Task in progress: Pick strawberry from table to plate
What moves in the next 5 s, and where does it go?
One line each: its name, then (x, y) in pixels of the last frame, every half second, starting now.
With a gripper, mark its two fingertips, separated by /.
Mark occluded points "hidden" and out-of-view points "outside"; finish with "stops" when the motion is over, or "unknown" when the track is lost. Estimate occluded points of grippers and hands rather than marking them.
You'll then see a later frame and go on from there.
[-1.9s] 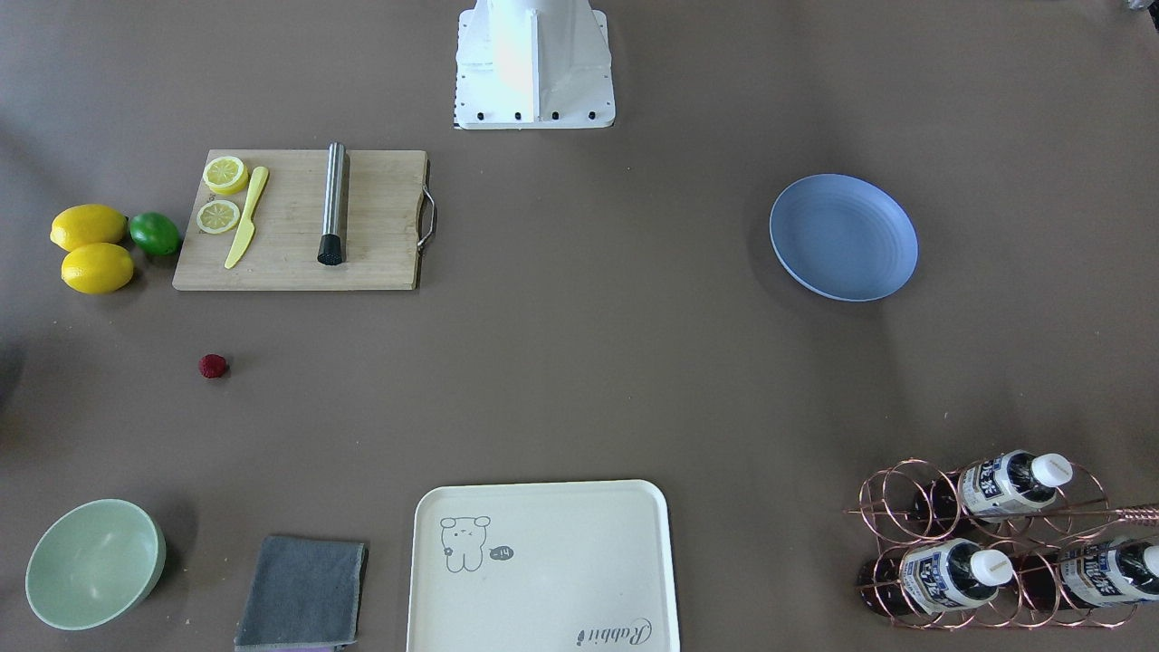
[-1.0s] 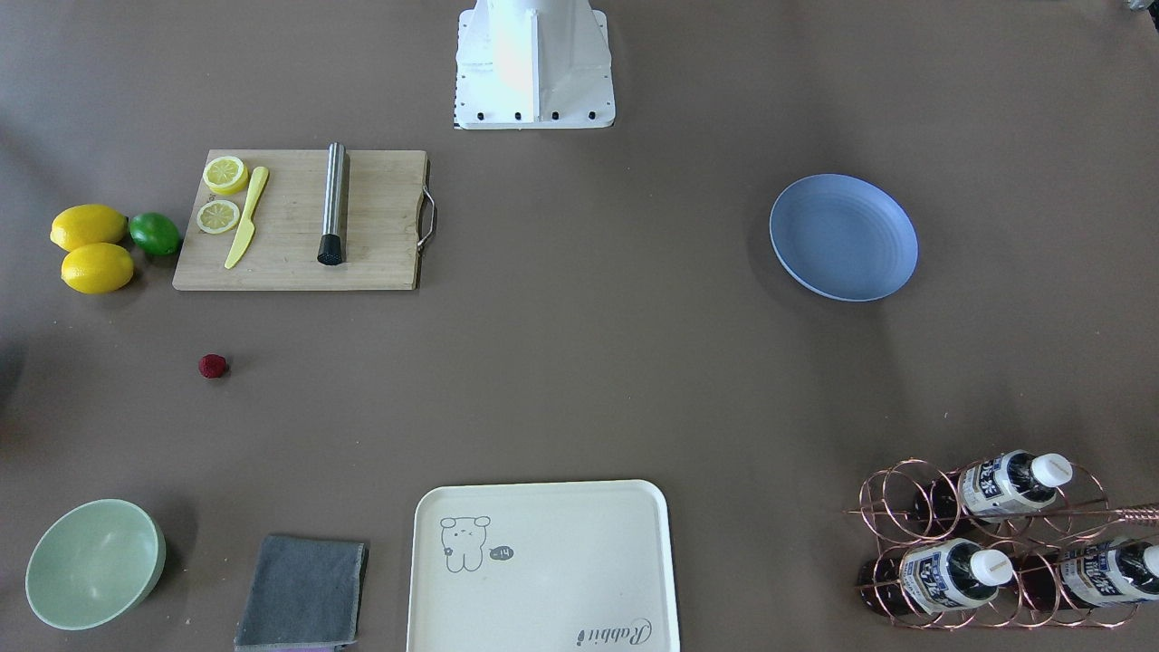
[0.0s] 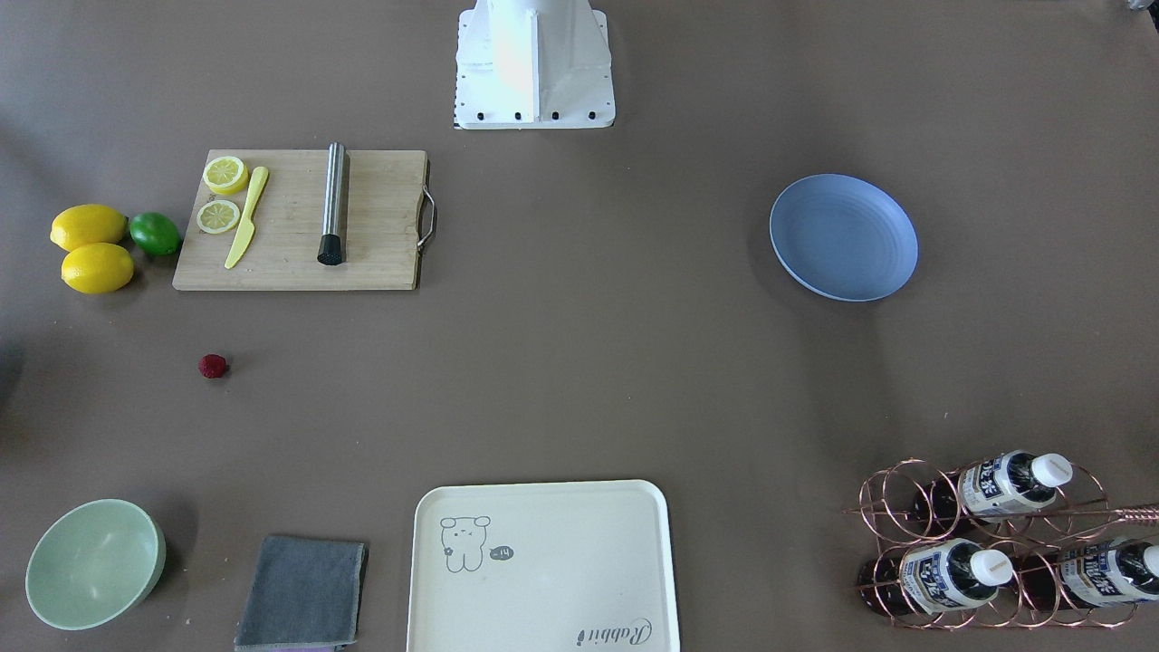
blue plate: (844, 237) (844, 237) (844, 237) (844, 237) (844, 237) (844, 237) (836, 242) (786, 271) (735, 301) (649, 316) (544, 322)
robot's left gripper: outside outside outside/(1119, 295) (1037, 316)/(978, 296) (952, 308)/(902, 289) (934, 289)/(895, 271) (905, 279)/(888, 270) (887, 276)/(885, 275) (818, 311)/(816, 310) (703, 335)/(701, 334) (619, 328)/(616, 327)

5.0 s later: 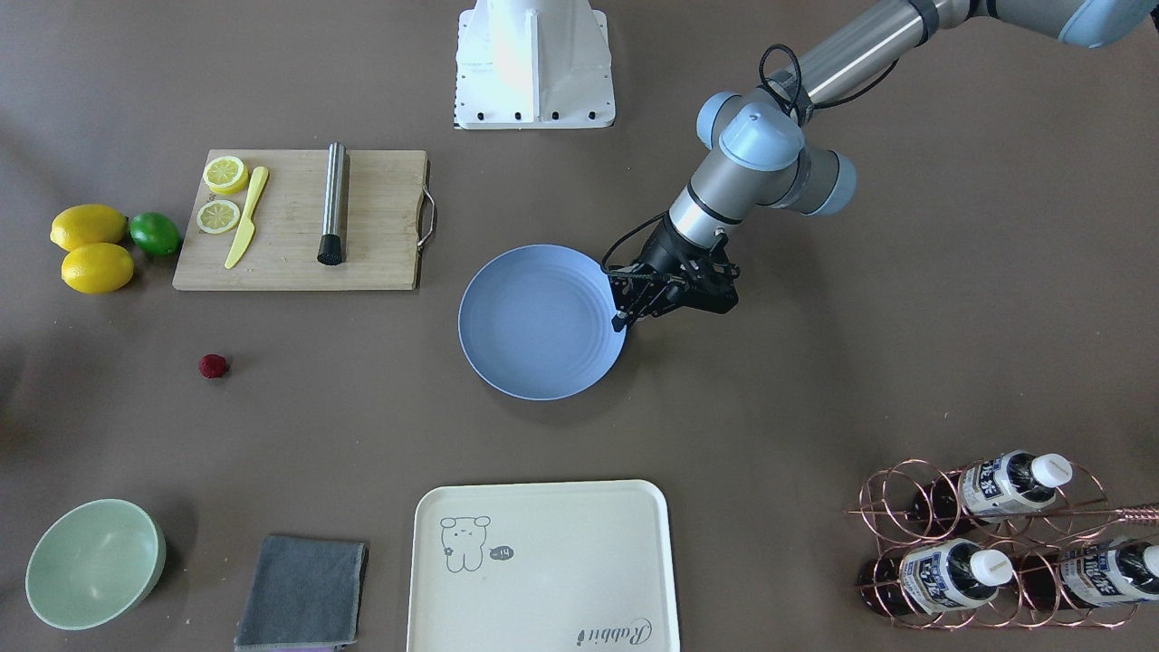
red strawberry: (214, 366) (214, 366) (214, 366) (214, 366) (214, 366) (214, 366) (214, 366) (214, 366) (214, 366) (224, 364) (241, 361)
robot's left gripper: (619, 328)/(616, 328) (616, 341)/(612, 340) (649, 349)/(608, 342) (782, 344)/(721, 331) (1042, 330)/(966, 312) outside outside outside stops
robot's right gripper: outside outside outside (37, 318)/outside (172, 347)/(99, 345) (216, 363)/(145, 360) (232, 362)/(163, 359) (246, 361)/(181, 359) (246, 376)/(195, 374) (239, 375)/(193, 373) (238, 374)/(211, 373)

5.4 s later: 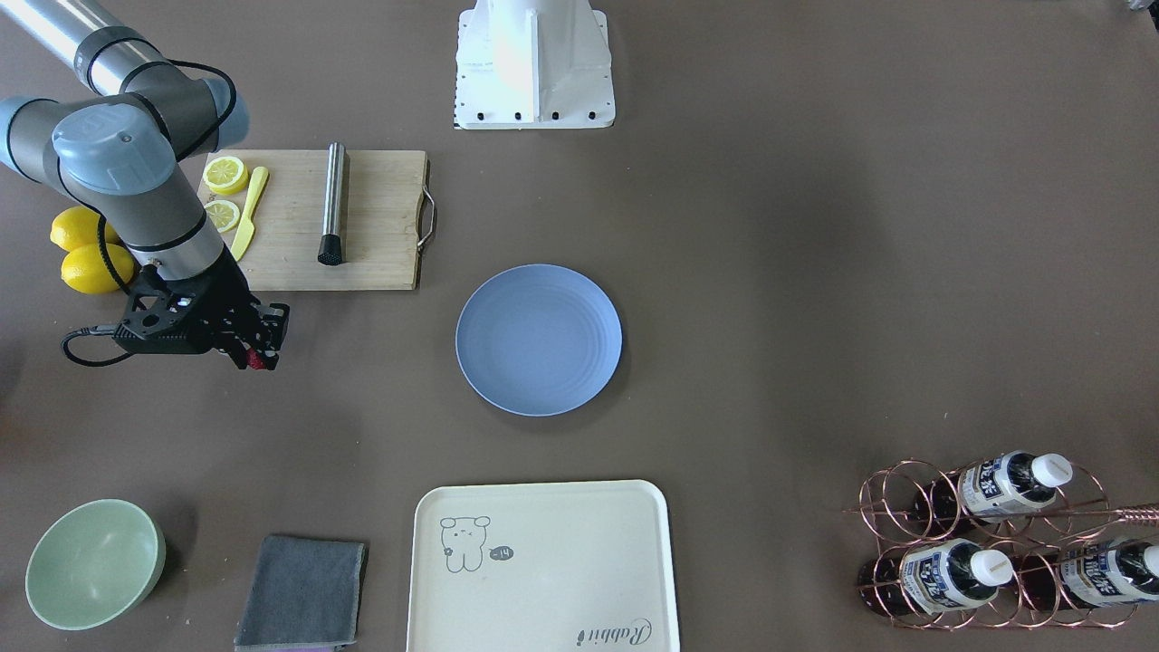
red strawberry: (255, 359) (382, 347) (485, 336) (519, 331) (532, 327) stops
robot's right gripper: (275, 365)/(251, 365) (418, 347)/(394, 343) (513, 343)/(492, 338) (533, 341)/(512, 337) (544, 336)/(524, 332) (550, 336)/(529, 332) (550, 337)/(528, 332) (561, 338)/(512, 328) (513, 354)/(446, 340) (269, 375)/(185, 367) (9, 345)/outside

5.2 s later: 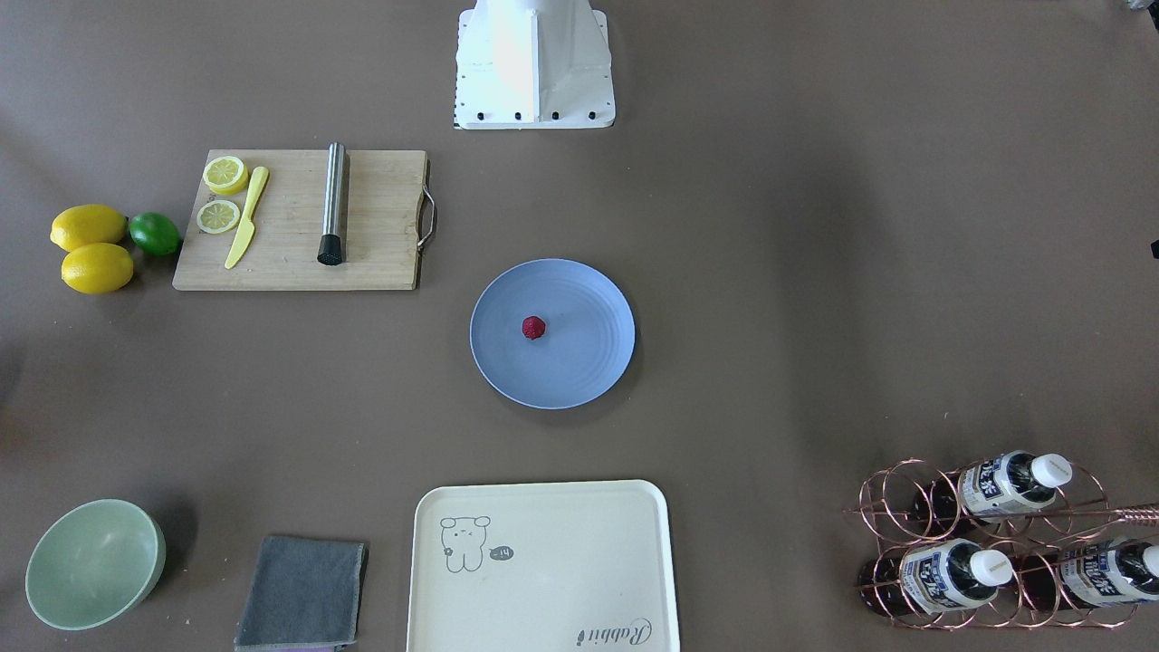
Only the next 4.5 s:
robot's left gripper: outside/(1156, 254) outside/(1157, 255) outside outside outside stops

